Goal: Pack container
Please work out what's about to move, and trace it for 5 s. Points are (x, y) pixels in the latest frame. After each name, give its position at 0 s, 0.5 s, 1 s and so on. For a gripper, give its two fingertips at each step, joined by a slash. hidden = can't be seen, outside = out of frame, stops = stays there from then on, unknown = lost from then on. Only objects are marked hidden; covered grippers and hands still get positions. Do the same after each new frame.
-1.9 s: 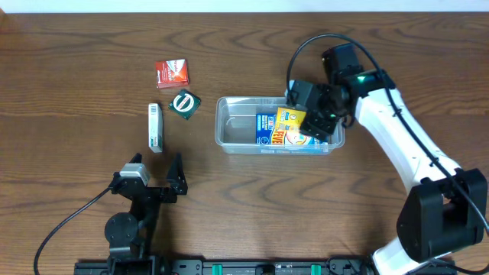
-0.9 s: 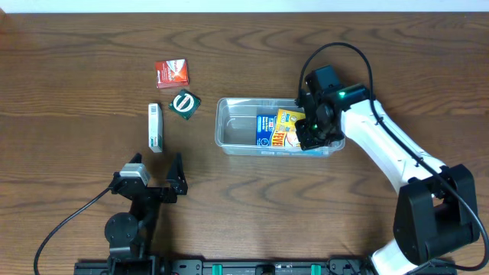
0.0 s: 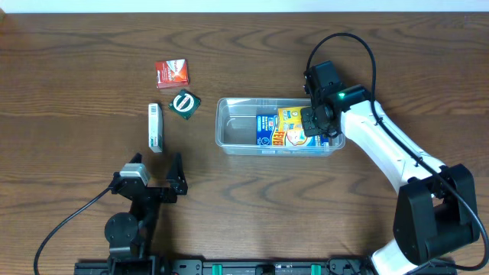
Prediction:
robot's left gripper: (142, 154)/(178, 154) (142, 154)/(178, 154) (142, 154)/(178, 154) (142, 154)/(178, 154) (142, 154)/(178, 154) (142, 154)/(178, 154) (142, 154)/(178, 154) (142, 154)/(179, 154) (140, 144)/(176, 139) (133, 132)/(171, 123) (139, 132)/(175, 125)
robot's right gripper: (316, 123)/(316, 123) (303, 128)/(303, 128) (299, 126)/(299, 126) (297, 121)/(297, 121) (288, 127)/(293, 125) (304, 110)/(321, 103) (359, 98)/(394, 104) (395, 101)/(433, 118) (395, 102)/(432, 119) (397, 100)/(434, 117) (426, 102)/(460, 125)

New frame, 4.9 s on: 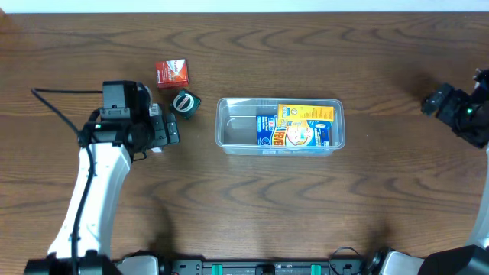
white and green box: (155, 128) (155, 128) (155, 128) (154, 128) (155, 119) (174, 108) (226, 106) (269, 109) (282, 109) (296, 122) (305, 128)
robot's left gripper: (139, 136)/(175, 128) (129, 126)/(163, 115) (134, 127)/(165, 119) (146, 126)/(156, 124) (151, 127)/(157, 124) (155, 96)/(163, 94) (228, 107)/(235, 110) (266, 104)/(272, 108) (276, 103)/(283, 110) (299, 122)/(303, 132) (313, 134)/(316, 143)

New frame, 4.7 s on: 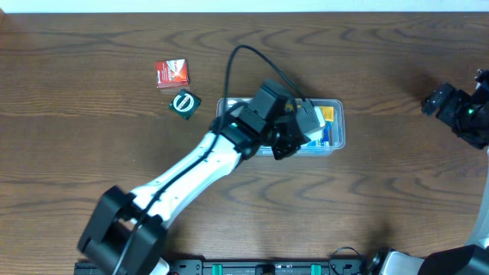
white and green box: (301, 128) (307, 129) (298, 134) (296, 135) (296, 135) (297, 136) (304, 138) (307, 139) stops
robot's left gripper: (307, 132)/(311, 141) (313, 133)/(316, 143) (275, 116)/(286, 127) (245, 116)/(246, 117) (251, 121)/(251, 122) (268, 131)/(269, 131) (279, 138)/(279, 138) (282, 135)/(282, 136) (275, 116)/(286, 126) (195, 77)/(225, 86) (154, 49)/(192, 53)

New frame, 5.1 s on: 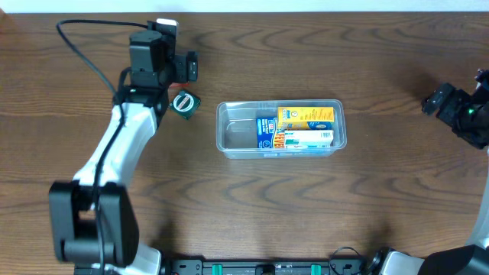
robot's left gripper: (153, 49)/(190, 53) (154, 61)/(187, 59) (153, 75)/(184, 70) (150, 75)/(180, 70) (152, 78)/(179, 72) (139, 65)/(169, 59) (182, 78)/(216, 80) (229, 102)/(263, 106) (240, 123)/(271, 125) (235, 129)/(265, 131) (230, 128)/(260, 129)

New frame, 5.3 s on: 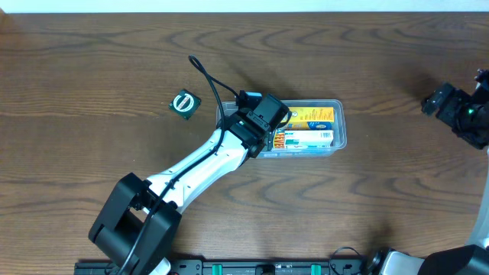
robot's left gripper: (229, 131)/(259, 133) (224, 129)/(253, 130) (223, 129)/(254, 130) (222, 129)/(255, 130) (223, 128)/(255, 129) (223, 124)/(256, 124) (234, 128)/(242, 129) (235, 126)/(238, 126) (239, 134)/(239, 134) (239, 137)/(239, 137) (243, 131)/(244, 131)

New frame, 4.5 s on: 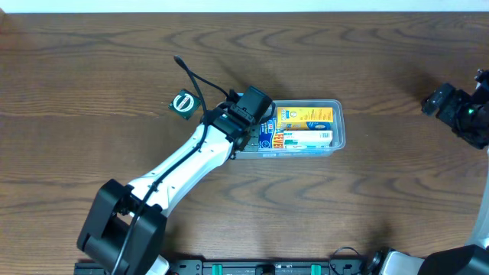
robot's left gripper: (239, 137)/(239, 137) (243, 131)/(244, 131) (242, 127)/(243, 127) (235, 122)/(235, 123) (236, 122)/(236, 122) (237, 133)/(238, 133) (242, 140)/(243, 140) (242, 142)/(243, 142) (240, 134)/(241, 134) (239, 134)/(240, 134) (241, 130)/(241, 131)

